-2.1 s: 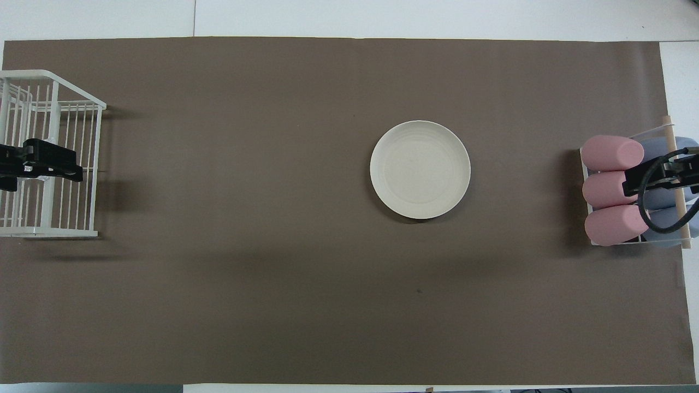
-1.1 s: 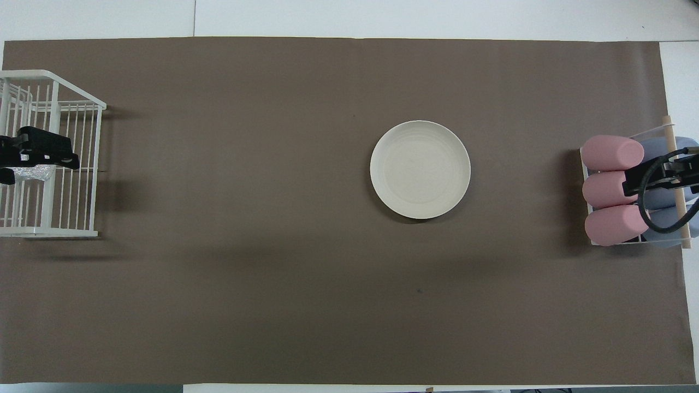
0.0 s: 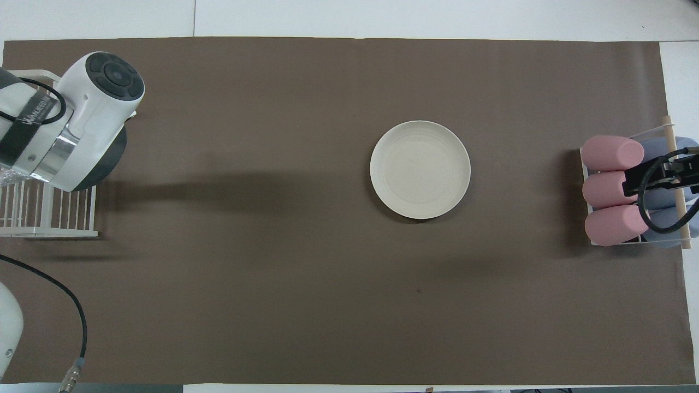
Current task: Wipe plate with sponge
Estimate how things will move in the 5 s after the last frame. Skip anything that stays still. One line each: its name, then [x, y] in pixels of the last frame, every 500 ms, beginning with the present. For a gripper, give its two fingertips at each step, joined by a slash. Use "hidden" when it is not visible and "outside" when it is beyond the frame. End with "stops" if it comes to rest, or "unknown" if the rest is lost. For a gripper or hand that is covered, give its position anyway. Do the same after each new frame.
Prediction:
silver mesh sponge: [26, 168] [26, 168] [21, 166] [45, 168] [92, 163] [136, 150] [220, 188] [269, 214] [288, 226] [301, 234] [300, 235]
robot's left gripper: [69, 160]/[12, 147] [57, 158]/[11, 147] [35, 154]/[33, 154] [40, 149]/[38, 149] [79, 144]/[77, 145] [116, 128]/[115, 129] [194, 173]/[194, 174] [245, 200]/[245, 201] [264, 214]/[264, 215] [274, 220]/[275, 221] [274, 221]/[274, 222]
robot's right gripper: [697, 184]/[632, 187] [697, 184]/[632, 187] outside/[634, 184] [676, 200]/[616, 171] [662, 209]/[615, 162] [625, 205]/[589, 150] [558, 229]/[530, 169] [474, 257]/[456, 192] [428, 261]/[415, 195] [386, 291]/[375, 225] [315, 298]/[311, 235]

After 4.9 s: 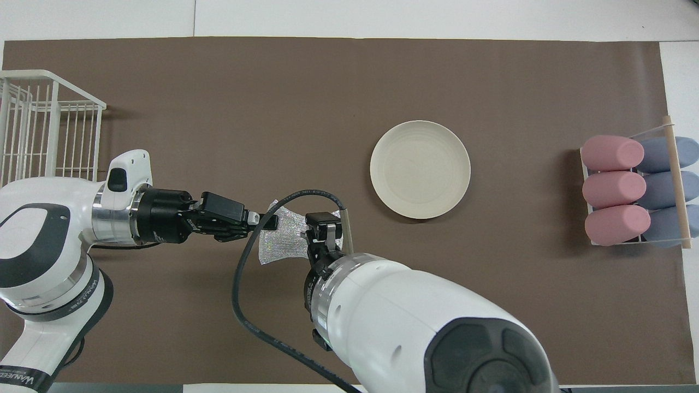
silver mesh sponge: [300, 235] [299, 236] [295, 238] [291, 240] [284, 241] [282, 241] [342, 226] [394, 213] [410, 202] [418, 194] [425, 187]
robot's left gripper: [274, 221]/[274, 222] [272, 221]/[272, 222] [271, 225]/[271, 225] [270, 228]/[270, 228] [262, 228]/[262, 228] [260, 233]/[261, 240] [249, 230]/[251, 247] [235, 230]/[220, 241] [196, 224]/[163, 232] [156, 210]/[116, 215] [154, 206]/[114, 212]
robot's right gripper: [314, 301]/[310, 237] [326, 296]/[321, 235] [319, 283]/[315, 223] [309, 266]/[306, 218] [292, 243]/[292, 241] [292, 241]/[292, 240] [353, 223]/[353, 222] [402, 207]/[402, 206] [421, 193]/[421, 193] [420, 190]/[420, 190] [445, 175]/[445, 175]

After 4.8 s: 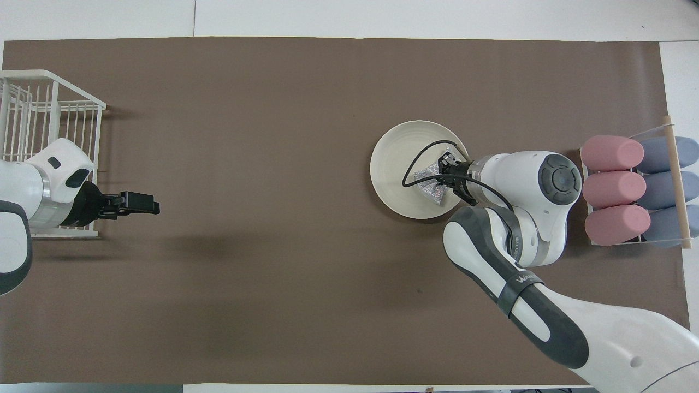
silver mesh sponge: [436, 183] [409, 192] [414, 187] [406, 190] [399, 193] [393, 201] [392, 218] [354, 255] [348, 255] stops
robot's left gripper: [154, 208]/[115, 214] [154, 206]/[114, 212] [150, 206]/[124, 210] [144, 206]/[132, 208] [153, 202]/[114, 209] [155, 196]/[115, 207] [217, 188]/[188, 208] [245, 201]/[232, 225] [251, 224]/[248, 244] [309, 238]/[303, 256] [324, 240]/[318, 258]
robot's right gripper: [442, 178]/[442, 177] [422, 184]/[422, 183] [426, 180]/[426, 179] [430, 178]/[430, 178] [411, 188]/[410, 187] [402, 182]/[401, 181] [408, 214]/[408, 213] [357, 261]/[356, 260] [357, 251]/[356, 250] stops

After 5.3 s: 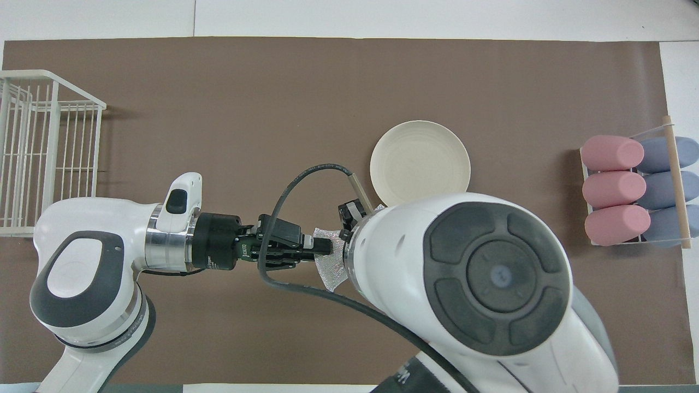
silver mesh sponge: [348, 252] [347, 253] [333, 248] [268, 236] [213, 218] [159, 211] [96, 216] hidden hidden hidden hidden
robot's left gripper: [328, 244]/[325, 253] [325, 247]/[325, 248] [310, 244]/[310, 245] [244, 231]/[244, 232] [192, 212]/[191, 213] [144, 204]/[142, 205] [92, 204]/[90, 204] [34, 179]/[31, 179] [47, 188]/[45, 187] [51, 187]/[50, 187] [40, 178]/[38, 178]
robot's right gripper: [356, 250]/[356, 249] [357, 255]/[354, 247] [399, 257]/[370, 207] [550, 238]/[492, 203] [611, 207]/[547, 202] [653, 160]/[592, 167] [668, 168]/[607, 172] [685, 174]/[624, 176] [679, 160]/[616, 158] [675, 167]/[613, 165] [675, 171]/[614, 169]

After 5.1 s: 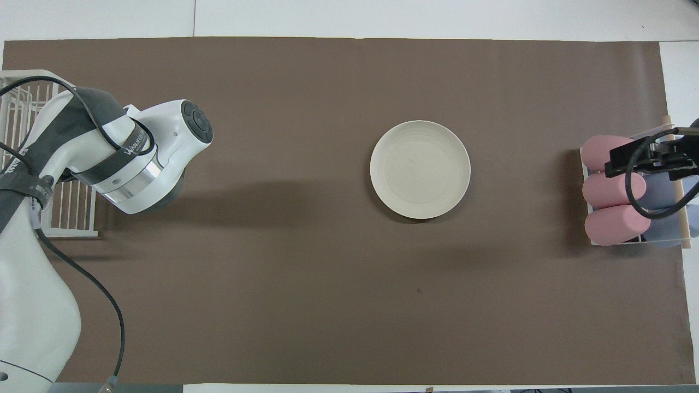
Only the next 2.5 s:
robot's left gripper: [40, 177]/[38, 177] [62, 173]/[25, 176] [67, 165]/[9, 169] [58, 169]/outside [71, 185]/[10, 199] [89, 186]/[29, 200]

